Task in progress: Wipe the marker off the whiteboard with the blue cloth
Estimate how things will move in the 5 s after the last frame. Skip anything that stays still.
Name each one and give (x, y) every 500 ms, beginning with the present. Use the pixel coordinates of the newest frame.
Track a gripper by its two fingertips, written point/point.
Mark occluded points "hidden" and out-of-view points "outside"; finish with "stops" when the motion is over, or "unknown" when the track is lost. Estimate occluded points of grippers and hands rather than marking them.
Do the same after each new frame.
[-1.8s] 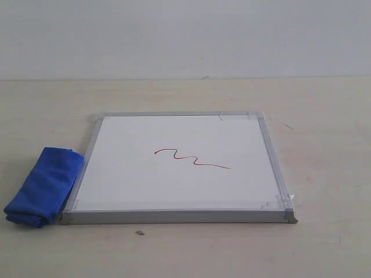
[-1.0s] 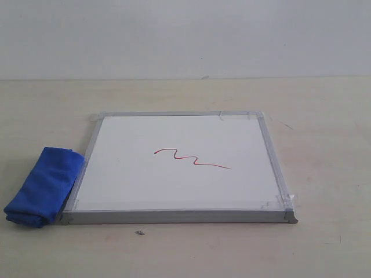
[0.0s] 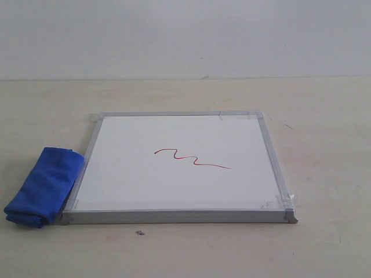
robot's right gripper: outside outside outside outside (352, 97)/(352, 97) (187, 107)/(187, 107) (32, 162)/(48, 152) outside/(22, 155) (20, 181)/(52, 163) (24, 191)/(60, 173) (30, 192)/(50, 181)

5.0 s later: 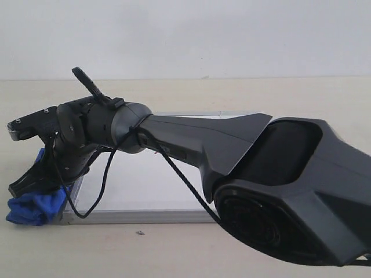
blue cloth: (43, 188) (34, 156) (94, 158) (149, 156) (171, 146) (178, 160) (190, 160) (179, 155) (239, 160) (206, 167) (256, 167)
robot's right gripper: (30, 192)/(50, 181) (30, 142)/(32, 141) (125, 124)/(127, 124) (149, 151)/(150, 150) (177, 143)/(178, 143) (170, 164)/(171, 163) (202, 165)/(202, 164) (191, 161)/(192, 161) (252, 171)/(253, 171) (200, 181)/(200, 181) (248, 177)/(249, 177)

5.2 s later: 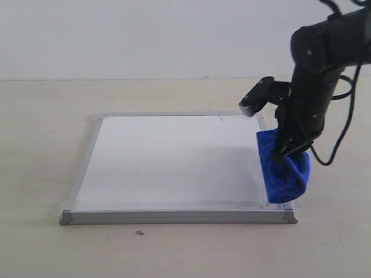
blue cloth: (283, 166) (294, 163) (301, 162) (301, 165) (302, 169) (303, 170) (304, 170) stops
robot's right gripper: (286, 159)/(286, 159) (305, 153)/(305, 153) (300, 164)/(300, 164) (314, 166)/(314, 165) (299, 168)/(300, 167) (297, 173)/(306, 158) (297, 146)/(316, 128) (302, 144)/(302, 144) (309, 180)/(309, 180) (309, 192)/(309, 192) (323, 108)/(323, 108)

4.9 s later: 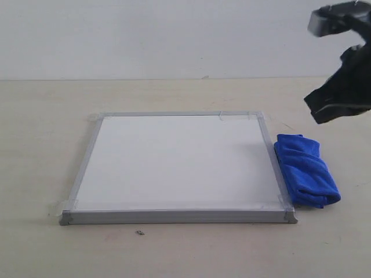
robot's right gripper: (313, 119)/(313, 119) outside outside outside outside outside outside stops

